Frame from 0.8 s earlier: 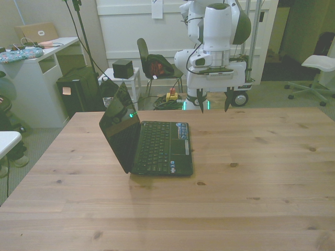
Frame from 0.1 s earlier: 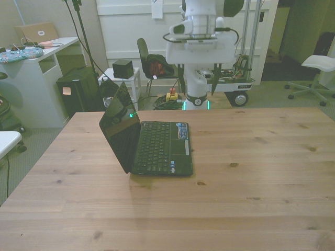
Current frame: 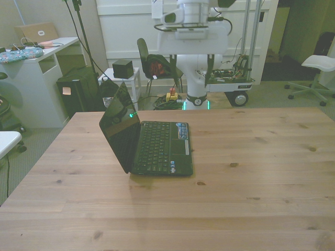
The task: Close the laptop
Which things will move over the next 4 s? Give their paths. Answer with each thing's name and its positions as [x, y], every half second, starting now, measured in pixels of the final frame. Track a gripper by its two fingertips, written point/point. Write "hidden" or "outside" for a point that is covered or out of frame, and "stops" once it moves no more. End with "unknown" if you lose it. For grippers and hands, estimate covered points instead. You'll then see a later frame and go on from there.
black laptop: [147, 138] [147, 138] [147, 138] [147, 138] [147, 138] [147, 138] [153, 141] [160, 145] [162, 147]
gripper: [178, 85]/[203, 85] [119, 69]/[142, 71] [85, 80]/[102, 83] [84, 99]/[101, 102] [90, 101]/[105, 104] [100, 103]/[107, 104] [121, 105]/[121, 105] [157, 119]/[157, 119] [176, 133]/[176, 133]

